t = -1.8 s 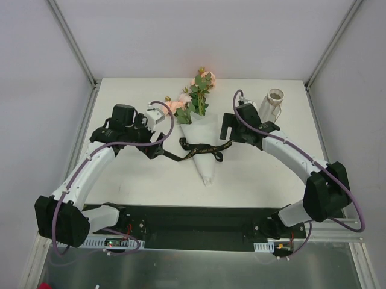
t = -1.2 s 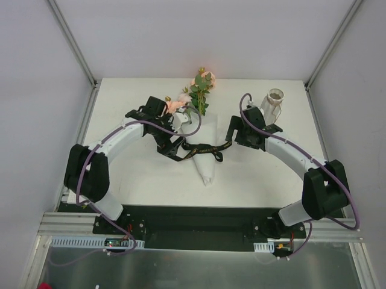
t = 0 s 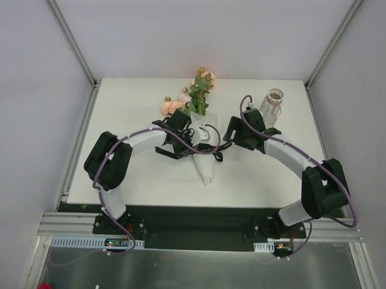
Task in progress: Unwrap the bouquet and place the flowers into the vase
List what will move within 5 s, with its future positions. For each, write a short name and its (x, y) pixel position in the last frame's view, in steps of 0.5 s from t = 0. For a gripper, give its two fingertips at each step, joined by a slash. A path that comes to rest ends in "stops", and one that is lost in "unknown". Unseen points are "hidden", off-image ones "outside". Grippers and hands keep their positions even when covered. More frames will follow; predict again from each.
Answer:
black ribbon with gold lettering: (200, 150) (200, 150) (199, 150) (198, 149) (197, 148) (199, 149) (204, 152) (210, 155) stops
robot's left gripper: (187, 153)/(187, 155) (182, 151)/(182, 153) (180, 150)/(180, 151) (177, 151)/(178, 152) (162, 140)/(163, 141) (106, 132)/(111, 134) (106, 137)/(127, 147) (110, 149)/(129, 158) stops
robot's right gripper: (224, 138)/(241, 144) (218, 141)/(233, 148) (214, 141)/(223, 149) (218, 146)/(218, 146) (237, 137)/(237, 137) (287, 134)/(288, 136) (231, 147)/(253, 143) (203, 184)/(213, 165) (199, 176)/(207, 159) stops

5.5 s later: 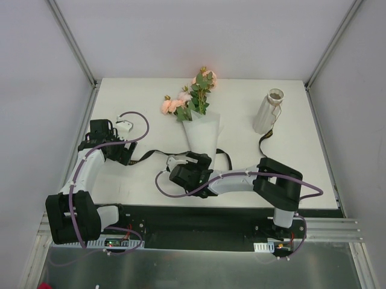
translucent white wrapping paper: (202, 141) (202, 141) (202, 140) (202, 140) (202, 140) (198, 140) (199, 142) (204, 144) (209, 146) (211, 148) (208, 148)
robot's left gripper: (110, 149)/(129, 159) (110, 149)/(129, 159) (110, 149)/(129, 158) (110, 149)/(129, 158) (110, 149)/(129, 159) (109, 149)/(129, 158) (109, 145)/(128, 155) (108, 140)/(128, 150) (109, 144)/(129, 154) (109, 146)/(129, 156) (105, 142)/(127, 150)
robot's right gripper: (198, 169)/(205, 154) (193, 149)/(204, 137) (196, 155)/(212, 140) (194, 164)/(206, 149) (193, 152)/(203, 140) (194, 134)/(209, 124) (216, 136)/(238, 130) (224, 138)/(247, 138) (224, 142)/(241, 146) (222, 140)/(226, 140) (198, 127)/(199, 127)

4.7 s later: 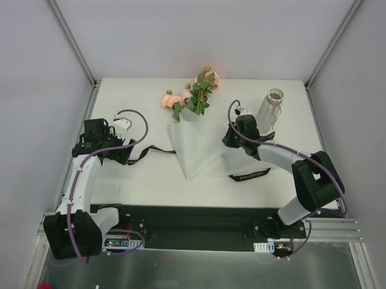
translucent white wrapping paper: (210, 148) (206, 148) (201, 149) (197, 151) (195, 152) (195, 152) (195, 152) (195, 151) (195, 149) (194, 151) (194, 155)
robot's left gripper: (108, 146)/(128, 156) (101, 139)/(124, 146) (89, 134)/(116, 140) (83, 135)/(112, 141) (111, 138)/(132, 148) (118, 143)/(137, 153) (117, 143)/(136, 154) (116, 142)/(135, 154) (115, 142)/(134, 154) stops
robot's right gripper: (223, 140)/(223, 140) (169, 119)/(170, 119) (134, 145)/(139, 142) (134, 132)/(148, 127) (195, 114)/(209, 112) (198, 121)/(210, 120) (194, 124)/(203, 123) (198, 128)/(200, 128) (199, 117)/(200, 117) (197, 135)/(197, 135) (198, 171)/(199, 168)

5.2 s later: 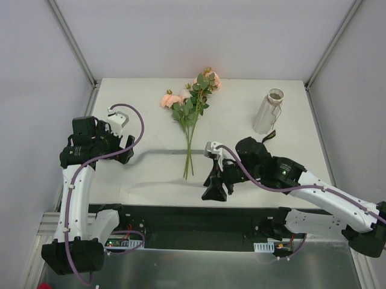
translucent white wrapping paper: (194, 158) (193, 176) (193, 182) stops
long peach rose stem: (198, 116) (198, 116) (198, 116) (198, 116) (198, 116) (199, 115) (200, 112) (238, 46) (283, 30) (302, 37) (292, 51)
robot's right gripper: (202, 197)/(204, 185) (211, 167)/(221, 148) (193, 128)/(203, 124) (196, 125)/(203, 124) (192, 127)/(199, 126) (196, 127)/(197, 127) (200, 124)/(200, 124) (220, 66)/(221, 66) (291, 23)/(292, 23) (306, 29)/(307, 29) (284, 60)/(292, 61)

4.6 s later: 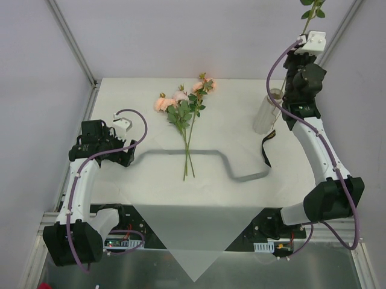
long peach rose stem: (301, 40) (290, 54) (284, 58) (278, 58) (273, 59) stops
peach rose stem with yellow-green bud: (177, 128) (177, 128) (177, 128) (177, 128) (177, 128) (175, 122) (172, 114) (175, 114) (187, 132) (196, 143) (195, 140)
robot's right gripper: (299, 40)/(300, 41) (275, 64)/(294, 67) (237, 81)/(253, 80) (188, 124)/(196, 121) (183, 140)/(189, 137) (184, 144)/(186, 142) (185, 139)/(185, 139) (198, 124)/(198, 124) (208, 153)/(211, 151) (200, 151)/(206, 147) (204, 150)/(204, 149)

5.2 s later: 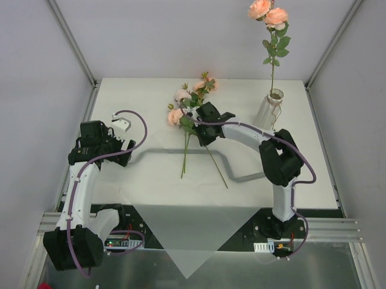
peach rose stem with yellow-green bud: (195, 137) (246, 46) (306, 37) (302, 56) (298, 75) (298, 83) stops
pale pink rose stem: (185, 122) (185, 122) (185, 122) (185, 122) (185, 122) (185, 122) (185, 122) (185, 122) (185, 122) (185, 120) (182, 112)
rose stem with small peach blooms: (195, 117) (195, 117) (195, 117) (195, 117) (195, 117) (195, 117) (195, 117) (195, 117) (195, 117) (196, 116) (203, 114)
robot's right gripper: (202, 144)/(202, 143) (239, 60)/(240, 60) (304, 36)/(305, 36) (312, 53)/(313, 53) (289, 71)/(304, 75) (223, 87)/(238, 84) (180, 122)/(189, 118) (178, 130)/(187, 126) (179, 132)/(187, 129) (183, 133)/(186, 132) (189, 111)/(189, 111)

